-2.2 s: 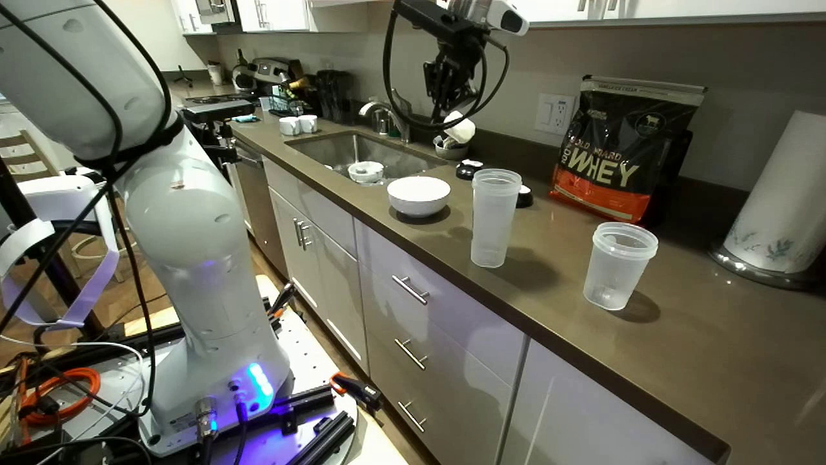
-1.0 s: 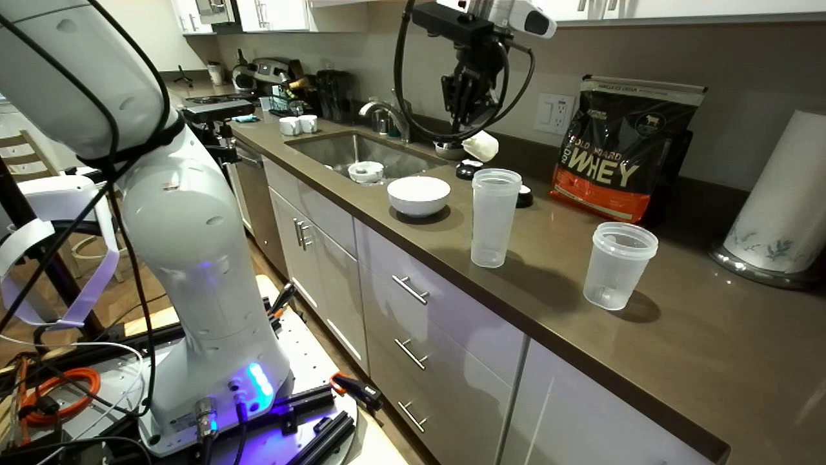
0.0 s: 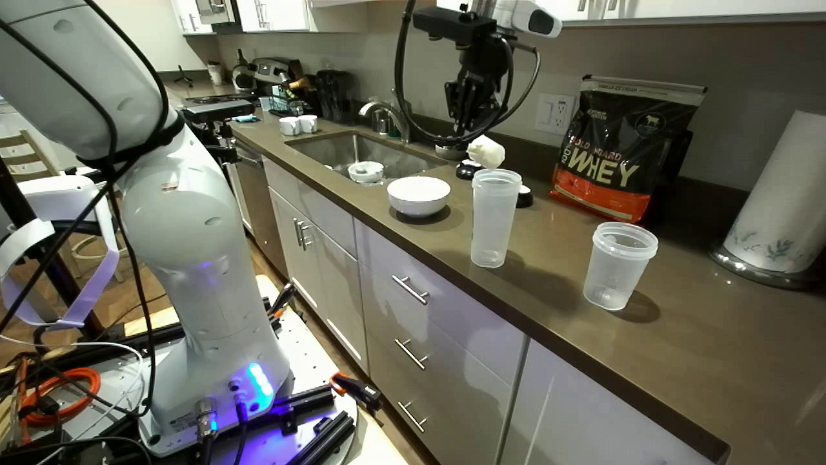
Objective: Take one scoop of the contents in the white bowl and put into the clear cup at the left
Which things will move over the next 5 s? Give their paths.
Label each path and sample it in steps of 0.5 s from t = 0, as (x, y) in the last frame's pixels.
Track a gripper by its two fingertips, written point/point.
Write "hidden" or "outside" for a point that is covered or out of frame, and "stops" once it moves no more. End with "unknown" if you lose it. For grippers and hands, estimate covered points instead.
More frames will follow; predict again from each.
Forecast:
translucent plastic scoop: (484, 151) (491, 156) (498, 160) (504, 160) (507, 161) (508, 160) (507, 158) (505, 158) stops
gripper: (461, 150)/(460, 150) (465, 158)/(464, 157) (475, 161)/(474, 160) (481, 162)/(480, 161) (485, 163)/(484, 163) (486, 162)/(485, 162) (487, 159)/(486, 159) (482, 159)/(481, 159) stops

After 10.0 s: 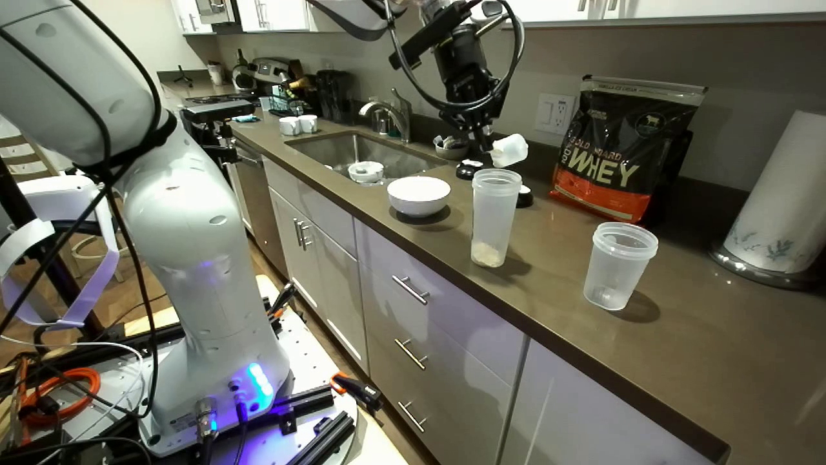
translucent plastic scoop: (507, 151) (510, 145) (508, 148) (496, 152) (488, 151) (480, 146) (468, 135) (444, 129) (428, 141) (421, 157) (425, 178)
gripper: (489, 151)/(488, 152) (492, 144)/(490, 145) (490, 148)/(489, 149) (478, 153)/(476, 153) (468, 152)/(467, 153) (460, 149)/(459, 149) (448, 139)/(447, 138) (425, 132)/(424, 132) (409, 143)/(407, 142) (403, 159)/(402, 158) (411, 178)/(410, 178)

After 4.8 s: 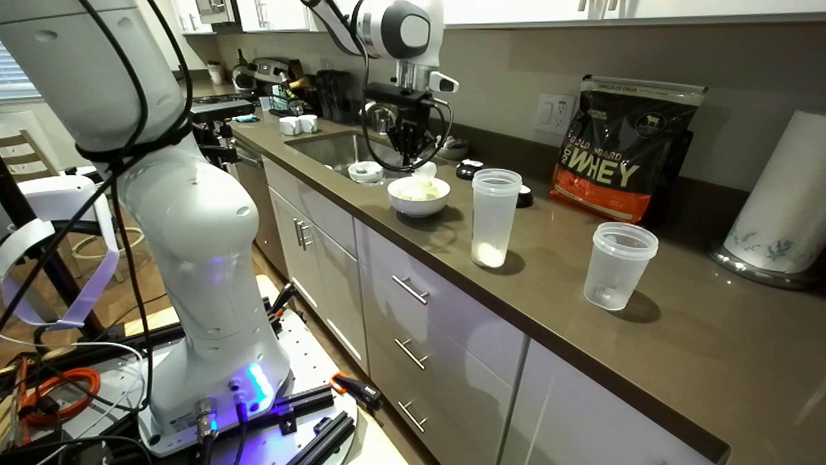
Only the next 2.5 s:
translucent plastic scoop: (422, 171) (425, 182) stops
gripper: (408, 172)/(407, 172) (413, 183)/(412, 183) (414, 188)/(413, 187) (414, 191)/(411, 190) (421, 187)/(404, 181) (428, 174)/(399, 165)

